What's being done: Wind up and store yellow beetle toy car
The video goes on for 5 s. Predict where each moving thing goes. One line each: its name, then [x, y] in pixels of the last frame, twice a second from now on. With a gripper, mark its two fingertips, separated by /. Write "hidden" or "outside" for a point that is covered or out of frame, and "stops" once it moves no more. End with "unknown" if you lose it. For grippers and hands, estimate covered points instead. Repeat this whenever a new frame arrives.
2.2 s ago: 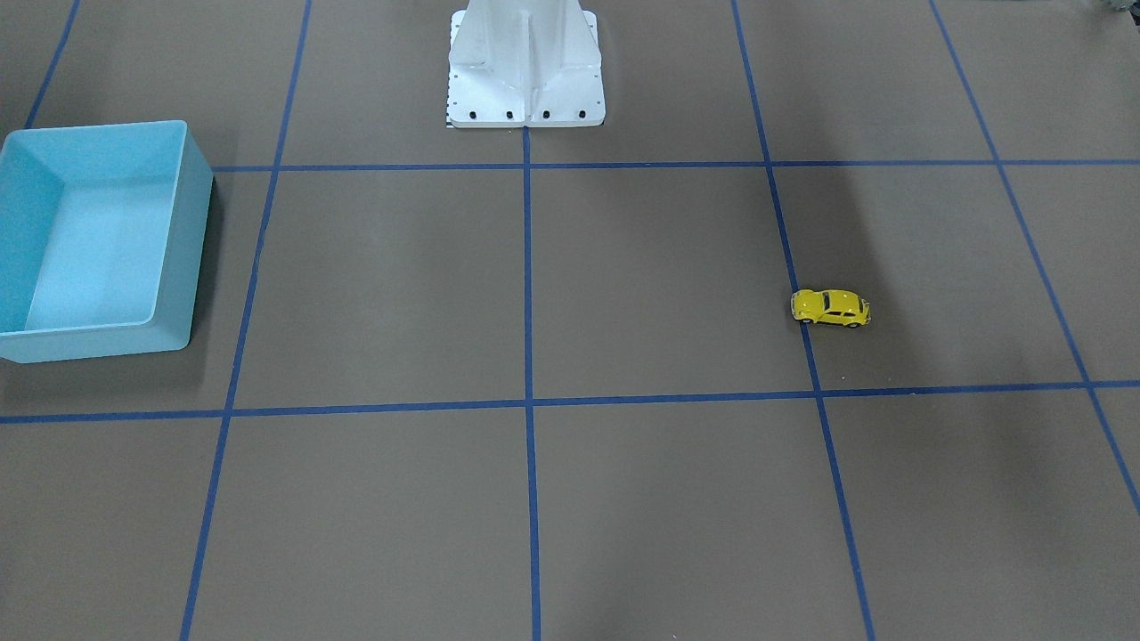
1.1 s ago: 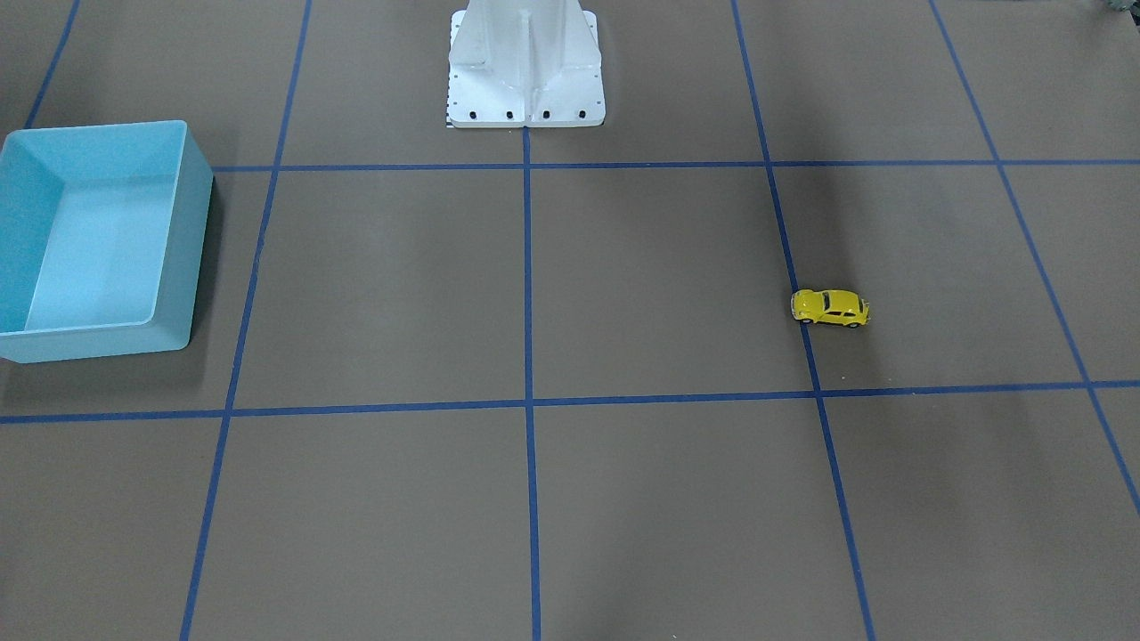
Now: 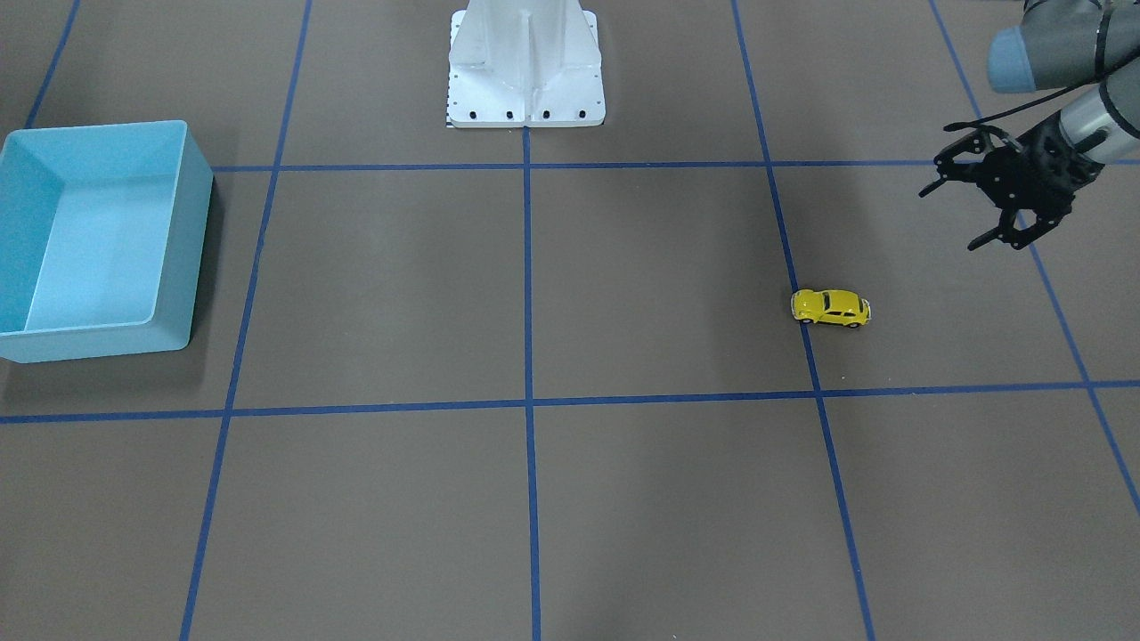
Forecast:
robot's left gripper: [968, 246]/[923, 197] [861, 234]/[832, 181] [857, 250]/[844, 199] [878, 296]/[865, 244] [869, 326]/[857, 272] [856, 333]/[846, 280] [843, 332]/[836, 279] [835, 331]/[828, 279] [837, 328]/[830, 279] [832, 321]/[827, 287] [826, 313]/[823, 286]

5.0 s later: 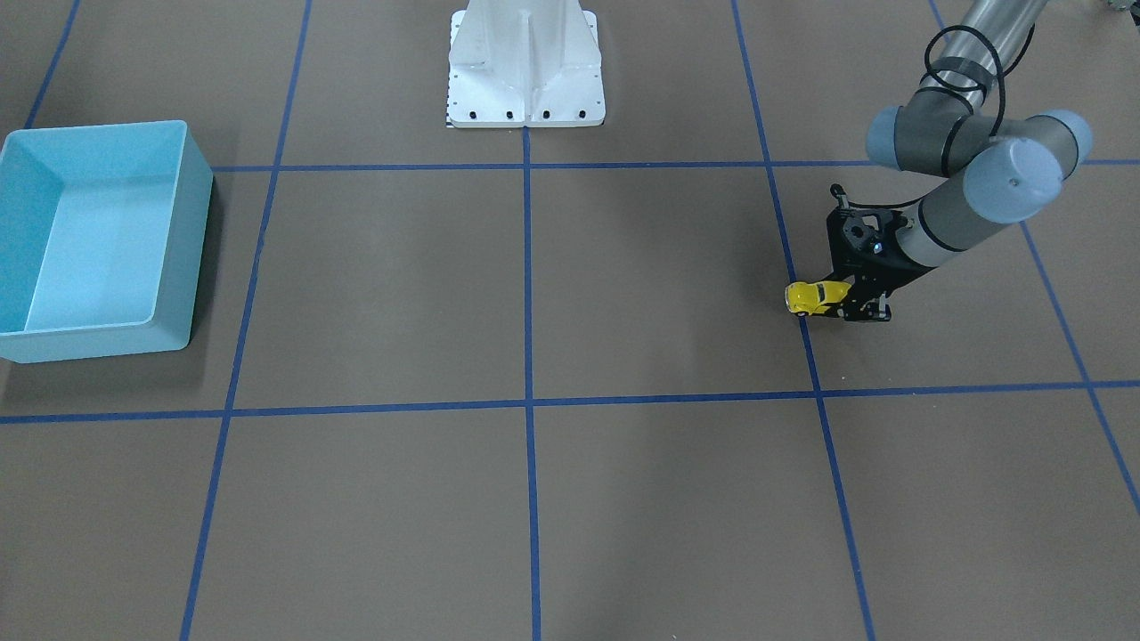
yellow beetle toy car: [823, 297] [808, 286] [807, 282] [802, 278] [796, 274] [798, 276] [800, 278] [802, 280] [805, 280] [811, 281] [821, 285]
robot's left gripper: [827, 313]/[823, 287] [811, 301]/[808, 275] [809, 297]/[804, 271] [801, 298]/[798, 273] [794, 291]/[792, 266] [796, 293]/[793, 267] [798, 294]/[796, 269] [801, 294]/[799, 269] [804, 293]/[802, 268] [811, 297]/[809, 272] [824, 299]/[822, 274]

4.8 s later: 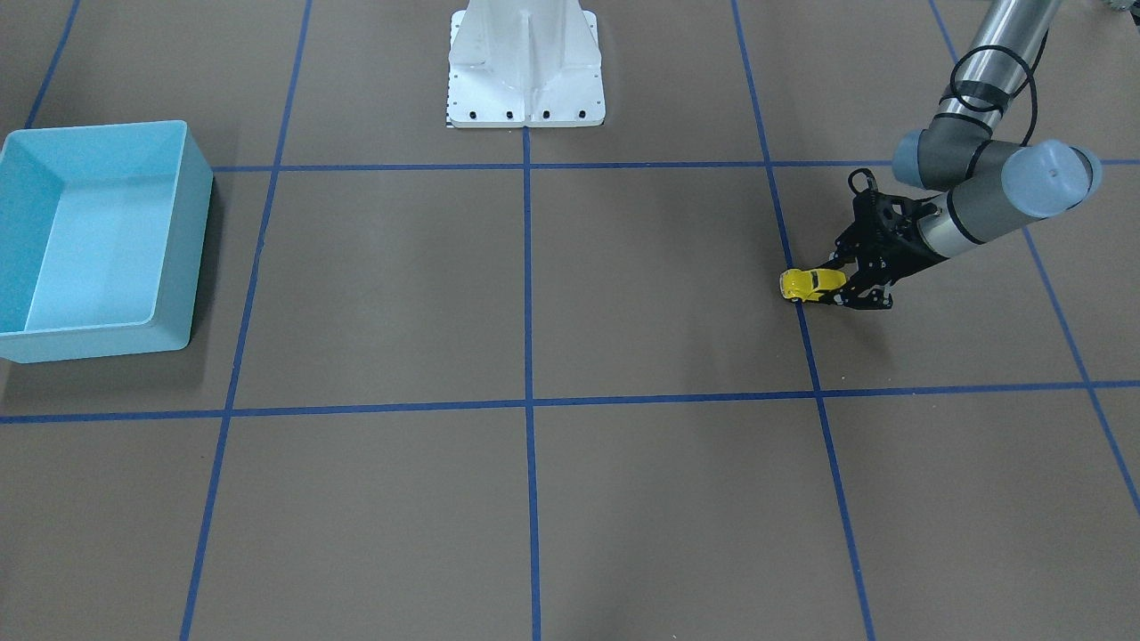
yellow beetle toy car: [818, 285] [827, 285] [838, 285] [851, 285] [853, 286] [845, 288] [825, 283] [803, 277] [793, 274] [799, 273] [804, 273]
robot's left gripper: [819, 299]/[817, 274] [833, 298]/[830, 273] [842, 299]/[839, 274] [856, 300]/[852, 274] [854, 298]/[851, 273] [848, 301]/[842, 276] [807, 301]/[800, 278] [795, 290]/[790, 266] [793, 285]/[789, 261] [804, 286]/[800, 261] [806, 286]/[802, 261]

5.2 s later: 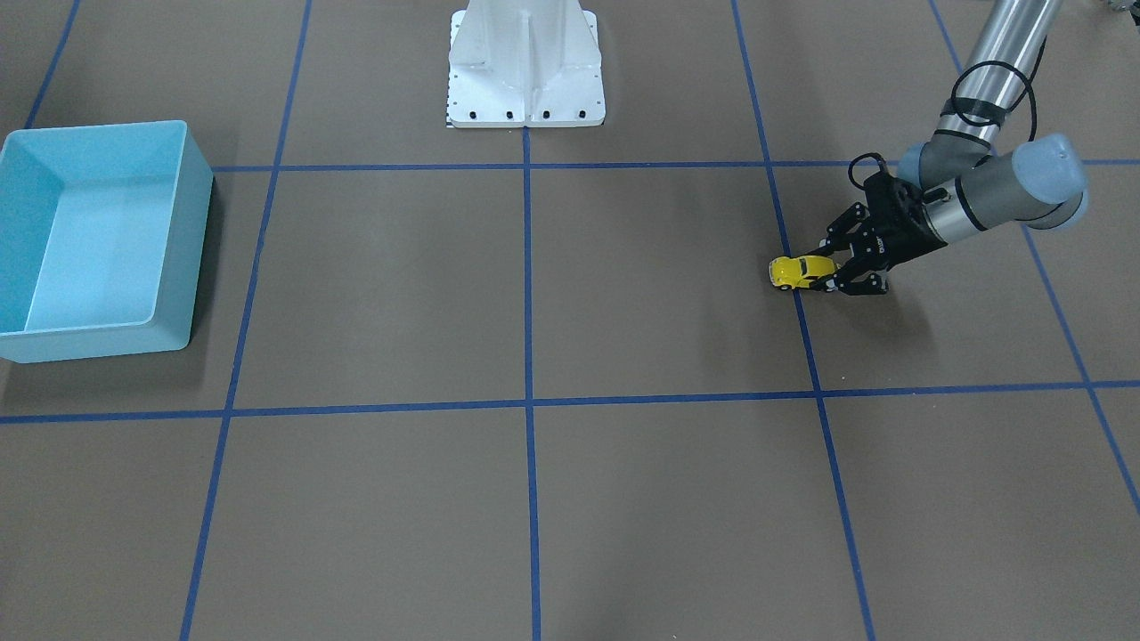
yellow beetle toy car: [807, 272] [817, 270] [827, 268] [835, 266] [841, 264] [832, 264] [809, 264] [713, 264] [556, 266] [399, 267] [368, 267]
robot's left gripper: [809, 285]/[805, 261] [819, 283]/[815, 259] [827, 281]/[823, 257] [836, 279]/[832, 256] [842, 278]/[837, 254] [846, 277]/[841, 253] [859, 282]/[850, 243] [873, 282]/[861, 233] [891, 291]/[874, 241] [937, 304]/[905, 250] [1061, 293]/[1004, 251]

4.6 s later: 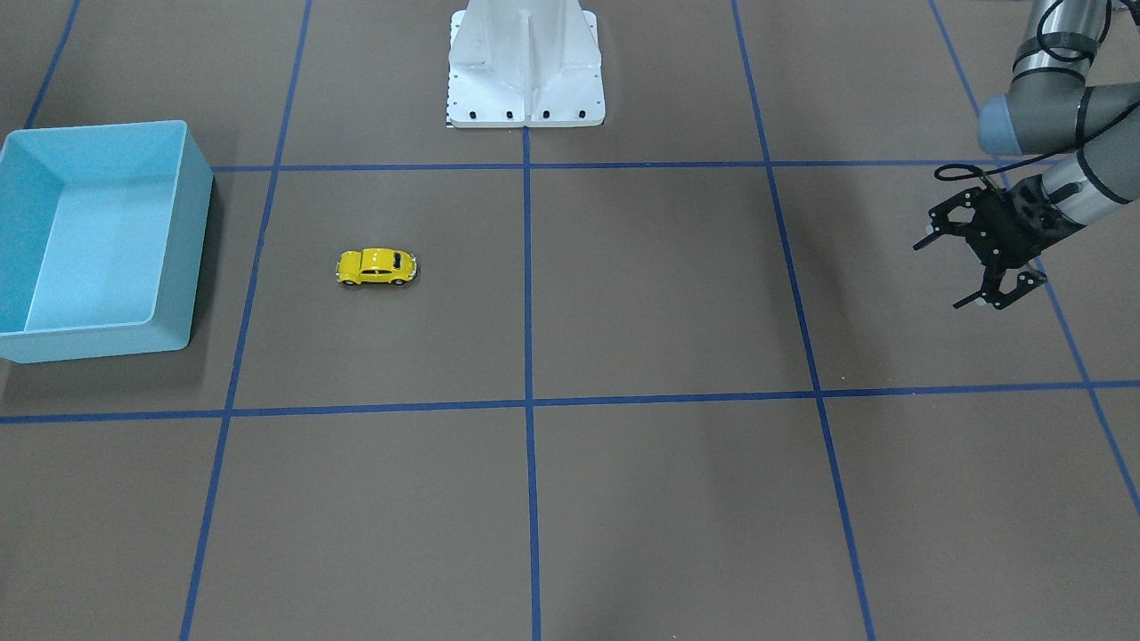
robot's left gripper: [951, 304]/[916, 251] [1081, 292]/[1021, 252] outside/[1131, 240] outside outside outside/[1138, 249] outside/[1131, 246] stops
robot's right gripper: outside outside outside outside outside outside [64, 304]/outside [158, 301]/[84, 356] [253, 273]/[196, 328] [313, 234]/[268, 288] [342, 212]/[319, 267]

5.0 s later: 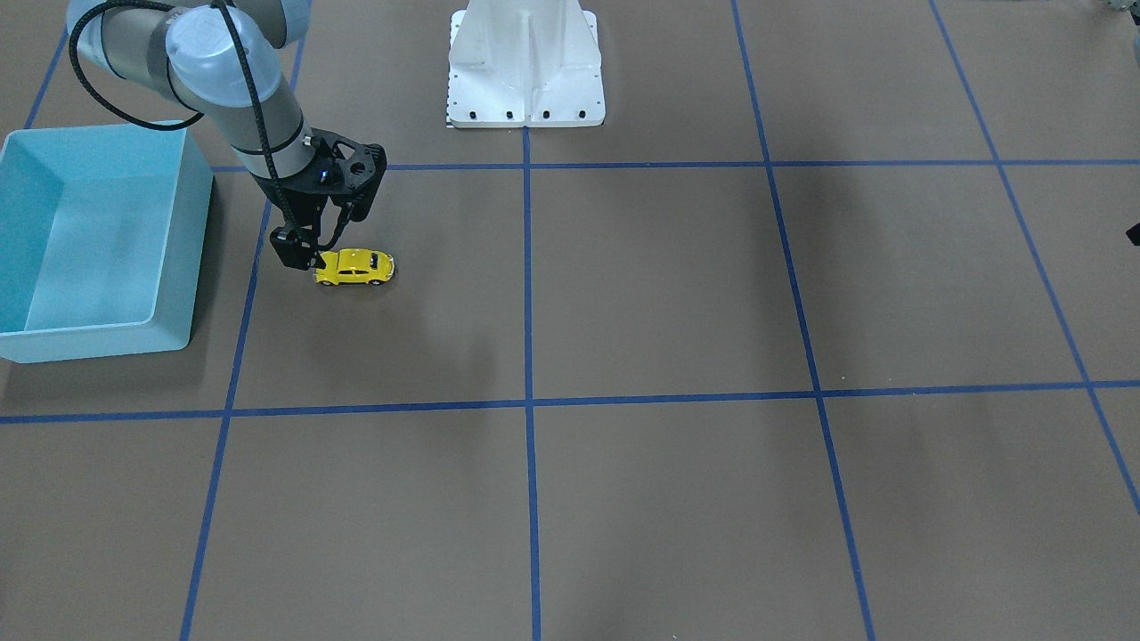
yellow beetle toy car: [354, 267] [354, 267] [354, 267] [354, 270] [354, 274] [346, 279] [277, 261] [201, 241] [134, 223] [106, 214] [87, 208]
robot's right gripper: [342, 211]/[319, 267] [325, 229]/[315, 282] [329, 238]/[322, 290] [339, 252]/[332, 302] [338, 266]/[334, 300] [332, 273]/[327, 301] [300, 263]/[294, 292] [200, 228]/[192, 258] [103, 214]/[90, 244] [62, 202]/[47, 232] [68, 195]/[55, 225]

